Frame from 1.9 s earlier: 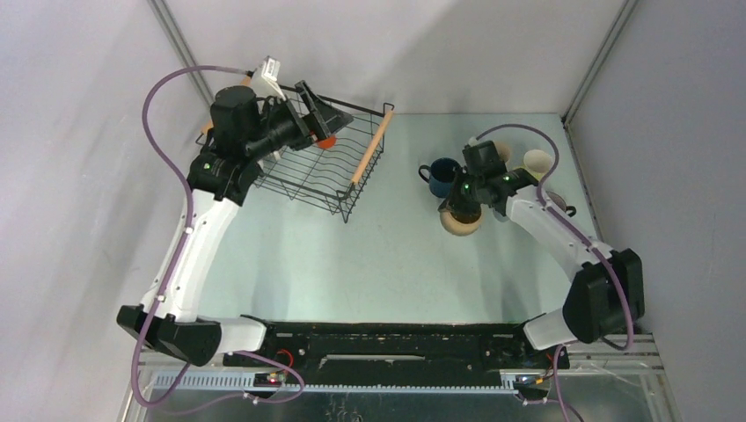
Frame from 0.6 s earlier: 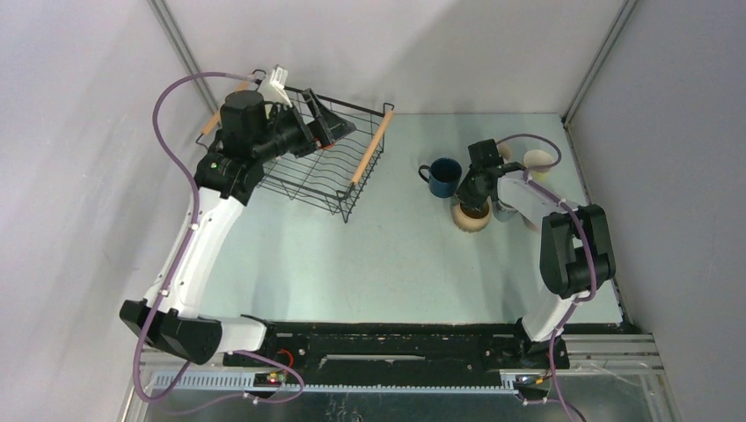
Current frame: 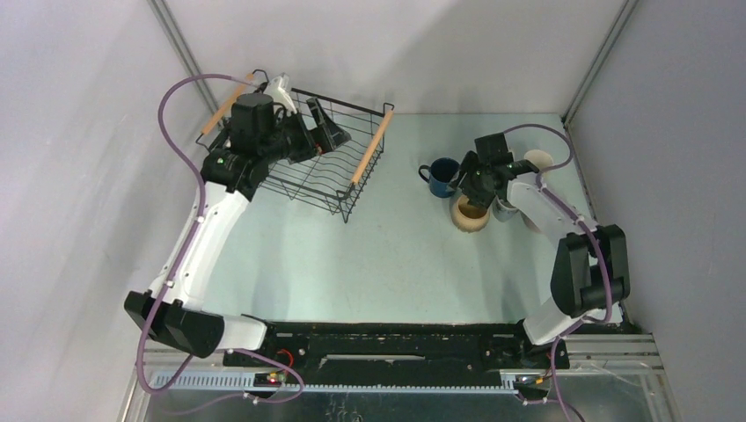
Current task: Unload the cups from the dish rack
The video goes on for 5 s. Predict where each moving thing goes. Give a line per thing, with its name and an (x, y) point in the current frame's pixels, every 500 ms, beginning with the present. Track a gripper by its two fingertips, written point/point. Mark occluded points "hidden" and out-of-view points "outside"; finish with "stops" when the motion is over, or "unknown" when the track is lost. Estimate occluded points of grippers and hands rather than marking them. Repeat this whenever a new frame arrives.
robot's left gripper: (320, 146)/(348, 136) (294, 151)/(326, 137) (274, 127)/(303, 110) (264, 148)/(286, 130) (264, 157)/(281, 139) (264, 157)/(280, 140) (263, 157)/(281, 140) (263, 159)/(282, 142) (261, 162)/(280, 145) stops
robot's right gripper: (449, 189)/(469, 201) (440, 183)/(464, 195) (436, 184)/(462, 193) (428, 192)/(455, 199) (421, 201)/(447, 206) (418, 201)/(444, 205) (411, 203)/(437, 206) stops

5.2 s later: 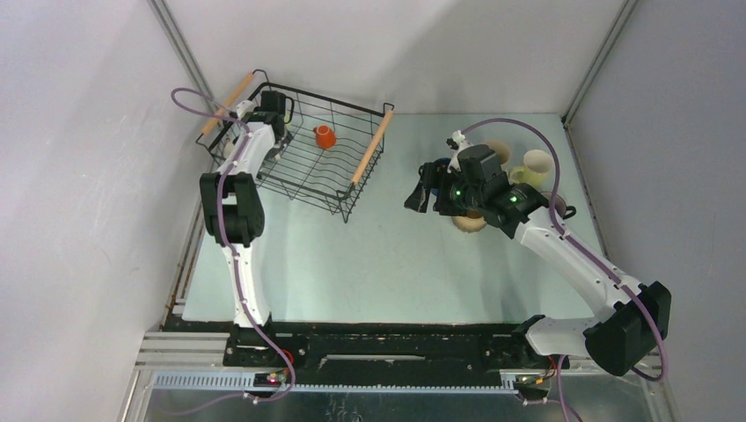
robot's left gripper: (258, 165)/(278, 147) (258, 165)/(276, 146) (256, 163)/(274, 144) (255, 163)/(271, 141) (253, 164)/(269, 142) (254, 164)/(269, 142) (255, 164)/(269, 142) (253, 164)/(268, 141) (248, 164)/(262, 141) (255, 164)/(265, 146) (260, 163)/(267, 150)

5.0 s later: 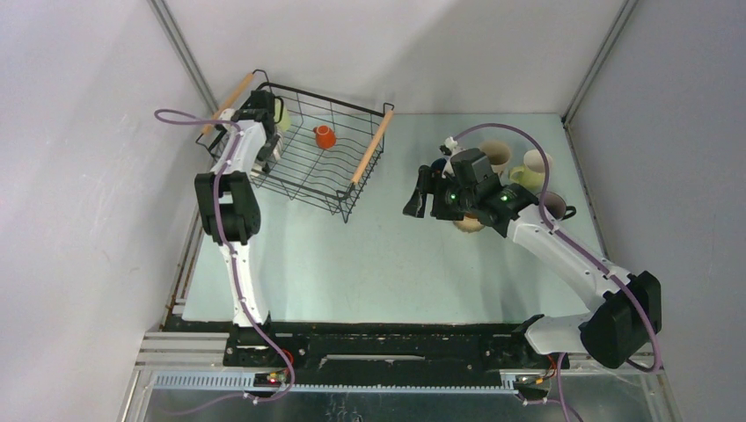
white mug with black handle: (251, 161) (251, 161) (252, 161) (254, 161) (260, 163) (260, 164) (261, 165) (264, 166) (269, 168) (279, 168) (289, 168)
robot's left gripper: (260, 163)/(267, 150) (262, 163)/(267, 154) (263, 161)/(266, 155) (267, 159)/(267, 158) (274, 160)/(275, 159) (272, 164)/(276, 158) (271, 165)/(274, 160) (272, 163)/(272, 162) (279, 163)/(279, 163) (293, 169)/(293, 169) (298, 166)/(298, 165)

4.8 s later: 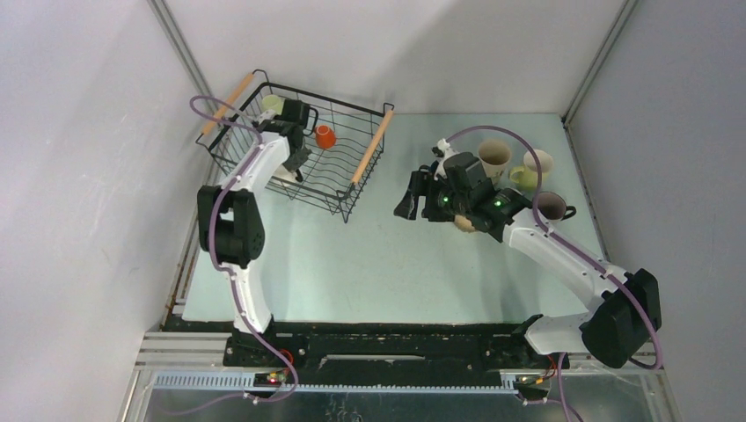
white mug with black handle: (284, 169) (298, 167) (308, 162) (310, 148) (312, 130) (317, 117) (323, 116) (325, 110) (332, 119) (362, 132) (412, 173)
robot's left gripper: (296, 167)/(296, 166) (304, 160)/(304, 159) (311, 155)/(311, 155) (309, 144)/(309, 144) (308, 124)/(308, 124) (312, 111)/(312, 110) (316, 114)/(316, 114) (321, 112)/(321, 112) (322, 132)/(325, 102) (318, 146)/(332, 125) (326, 160)/(347, 149)
robot's right gripper: (396, 212)/(421, 213) (389, 197)/(413, 199) (374, 163)/(396, 168) (341, 127)/(360, 138) (332, 122)/(347, 138) (327, 113)/(338, 134) (331, 102)/(335, 122) (333, 98)/(333, 98) (338, 103)/(338, 103) (359, 114)/(359, 114) (418, 165)/(418, 165)

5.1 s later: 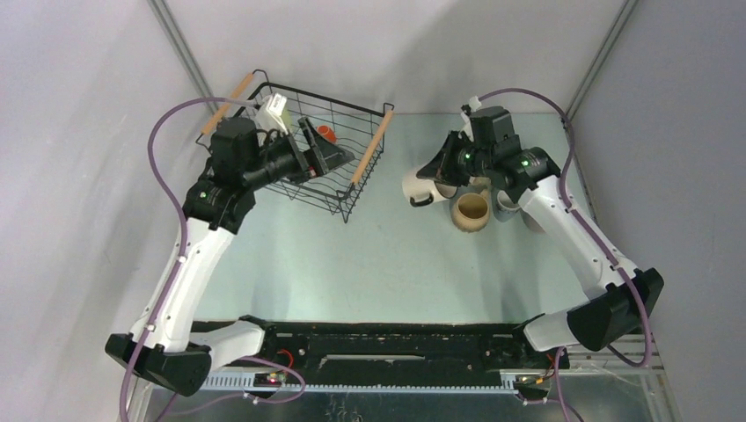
white mug with black handle: (427, 188) (430, 210) stops
robot's left gripper: (330, 164)/(352, 155) (320, 173)/(349, 170) (314, 181)/(343, 179) (313, 186)/(342, 183) (314, 185)/(343, 182) (317, 183)/(346, 178) (302, 141)/(335, 129) (289, 129)/(318, 115) (276, 144)/(301, 129) (279, 151)/(298, 138) (281, 156)/(292, 147)
robot's right gripper: (421, 175)/(421, 175) (420, 201)/(420, 201) (422, 207)/(422, 207) (421, 206)/(421, 206) (416, 207)/(423, 205) (407, 201)/(431, 196) (413, 189)/(445, 187) (415, 191)/(445, 189) (409, 196)/(438, 195) (406, 198)/(433, 196) (402, 199)/(430, 197)

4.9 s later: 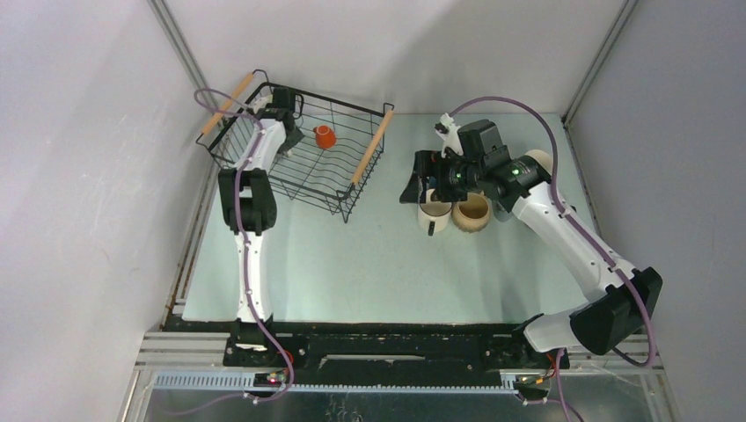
striped round mug: hidden hidden hidden hidden hidden (339, 111) (361, 124) (385, 140) (395, 152) (397, 166) (415, 192)
robot's left gripper: (280, 155)/(292, 144) (286, 154)/(289, 151) (288, 152)/(291, 149) (286, 137)/(289, 135) (303, 134)/(306, 131) (333, 133)/(336, 131) (367, 154)/(370, 152) (391, 174)/(393, 172) (400, 184)/(402, 183) (396, 199)/(401, 189) (377, 213)/(392, 207)
robot's right gripper: (403, 198)/(430, 197) (400, 200)/(427, 199) (398, 200)/(425, 199) (396, 200)/(423, 199) (402, 197)/(429, 199) (413, 175)/(435, 182) (411, 161)/(422, 167) (399, 149)/(403, 154) (391, 148)/(391, 151) (384, 160)/(384, 160) (406, 188)/(406, 188)

